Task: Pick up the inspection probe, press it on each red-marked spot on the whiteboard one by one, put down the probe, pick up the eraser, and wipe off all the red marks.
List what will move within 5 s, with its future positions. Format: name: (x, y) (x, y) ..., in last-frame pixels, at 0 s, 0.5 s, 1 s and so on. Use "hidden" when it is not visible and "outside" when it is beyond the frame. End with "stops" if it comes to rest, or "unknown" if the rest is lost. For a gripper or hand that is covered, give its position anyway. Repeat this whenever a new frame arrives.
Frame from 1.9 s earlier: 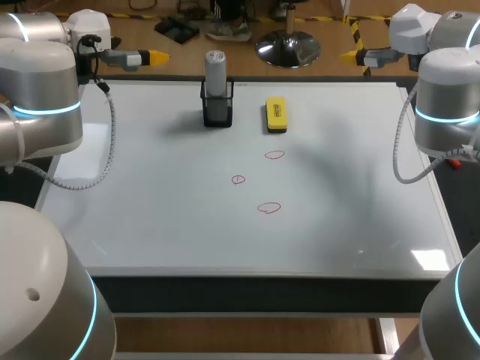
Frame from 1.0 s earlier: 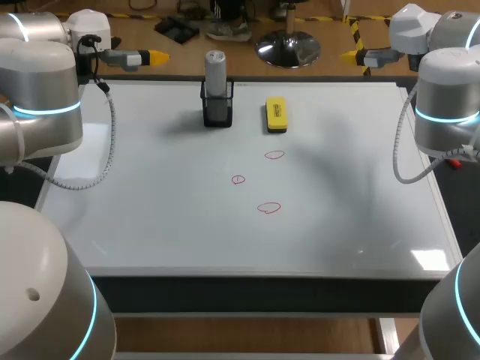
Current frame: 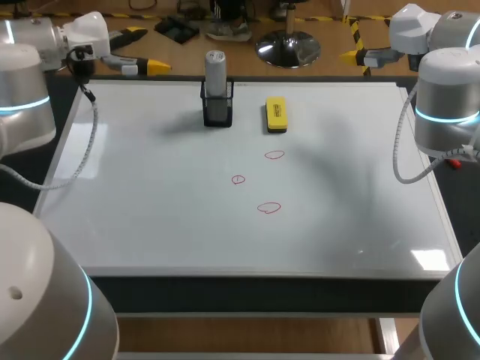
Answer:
gray inspection probe: (216, 86) (216, 86) (216, 86) (216, 86) (216, 86) (216, 86) (216, 85) (217, 84) (216, 71) (215, 59) (208, 50)
robot's left gripper: (157, 47) (172, 53) (182, 57) (183, 57) (204, 62) (223, 66) (228, 66) (227, 68) (226, 60) (223, 45) (222, 26)

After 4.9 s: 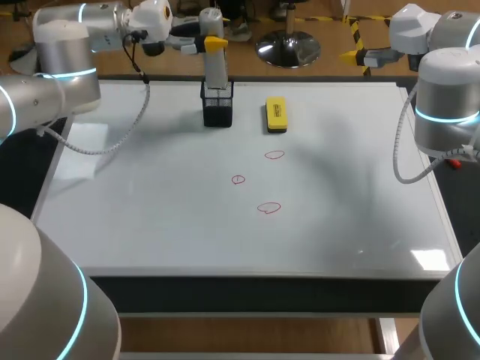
gray inspection probe: (214, 49) (184, 55) (154, 61) (135, 68) (132, 75) (131, 79) stops
robot's left gripper: (223, 30) (197, 21) (159, 37) (139, 55) (138, 61) stops
robot's right gripper: (364, 40) (364, 40) (364, 40) (364, 40) (364, 40) (336, 46) (326, 52) (328, 46) (320, 47) (320, 54) (313, 58)

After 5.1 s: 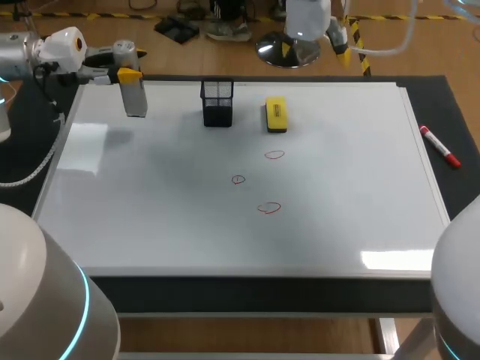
yellow whiteboard eraser: (276, 115) (276, 115) (276, 115) (276, 115) (276, 115) (276, 115) (275, 113) (295, 109) (331, 118) (361, 130) (377, 137)
robot's right gripper: (316, 62) (314, 63) (298, 83) (292, 102) (281, 107) (280, 112) (276, 109) (298, 105) (335, 114) (370, 127) (382, 133)

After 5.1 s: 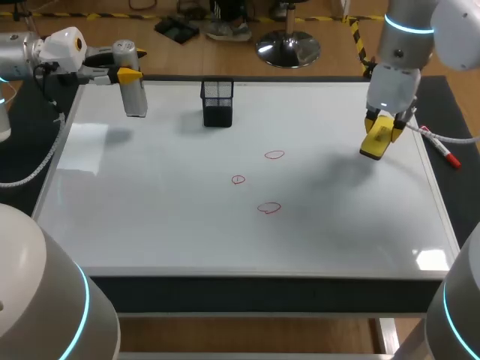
gray inspection probe: (131, 79) (131, 79) (147, 94) (183, 111) (213, 126) (223, 137) (230, 142) (233, 144) (236, 146) stops
robot's left gripper: (138, 61) (138, 62) (156, 78) (192, 96) (223, 109) (235, 119) (241, 126) (245, 128) (247, 131) stops

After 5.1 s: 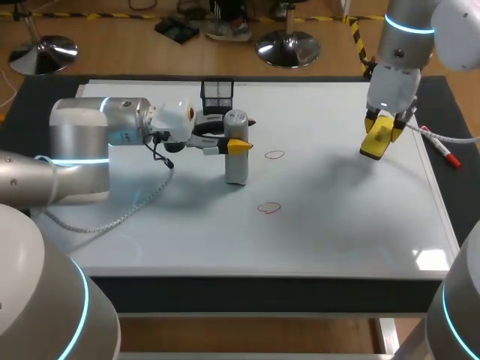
gray inspection probe: (236, 147) (223, 141) (199, 143) (171, 157) (149, 169) (129, 179) (123, 182) stops
yellow whiteboard eraser: (378, 137) (378, 137) (378, 137) (378, 137) (378, 137) (378, 137) (378, 137) (351, 138) (295, 144) (264, 154) (239, 162)
robot's left gripper: (248, 132) (240, 121) (211, 125) (182, 137) (154, 153) (133, 161) stops
robot's right gripper: (383, 134) (383, 134) (383, 134) (383, 134) (383, 134) (383, 134) (383, 134) (356, 134) (298, 139) (259, 151) (238, 157)

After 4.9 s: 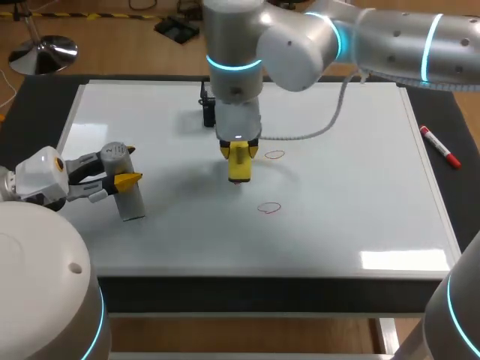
yellow whiteboard eraser: (239, 161) (237, 166) (236, 170) (243, 171) (248, 168) (246, 167) (244, 169) (241, 171) (255, 166) (273, 158) (291, 151)
robot's right gripper: (241, 154) (233, 164) (233, 167) (243, 166) (252, 164) (242, 154) (231, 165) (238, 168) (249, 168) (258, 154) (293, 146)

